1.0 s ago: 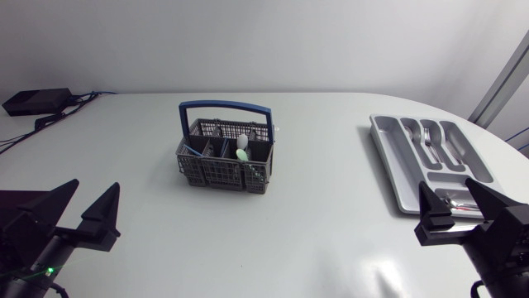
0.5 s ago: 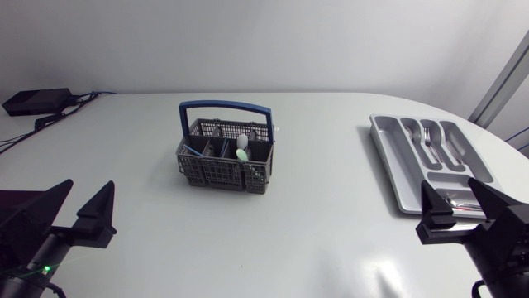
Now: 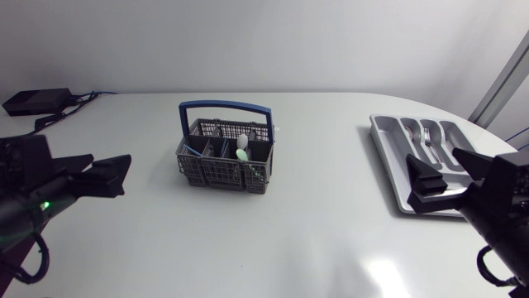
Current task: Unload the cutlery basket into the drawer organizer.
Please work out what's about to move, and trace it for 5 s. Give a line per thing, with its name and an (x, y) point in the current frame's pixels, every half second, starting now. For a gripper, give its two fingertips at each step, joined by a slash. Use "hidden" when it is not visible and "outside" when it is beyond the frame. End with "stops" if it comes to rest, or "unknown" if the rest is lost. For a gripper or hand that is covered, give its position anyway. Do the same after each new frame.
thin blue stick: (204, 159) (204, 159) (204, 159) (204, 159) (204, 155) (197, 129) (183, 100) (243, 169) (272, 194) stops
robot's left gripper: (95, 156)/(135, 157) (155, 158)/(184, 163) (177, 147)/(198, 150) (190, 144)/(199, 145) (196, 146)/(198, 146) (185, 102)/(185, 102) (159, 64)/(159, 64) (239, 139)/(240, 139) (267, 162)/(268, 162) (271, 158)/(271, 158) (271, 159)/(271, 159)
robot's right gripper: (403, 157)/(452, 152) (369, 166)/(409, 156) (357, 176)/(394, 162) (354, 178)/(391, 163) (355, 180)/(392, 165) (355, 184)/(391, 165) (346, 193)/(380, 166) (321, 204)/(350, 165) (281, 224)/(302, 187) (275, 221)/(284, 204) (278, 211)/(279, 210)

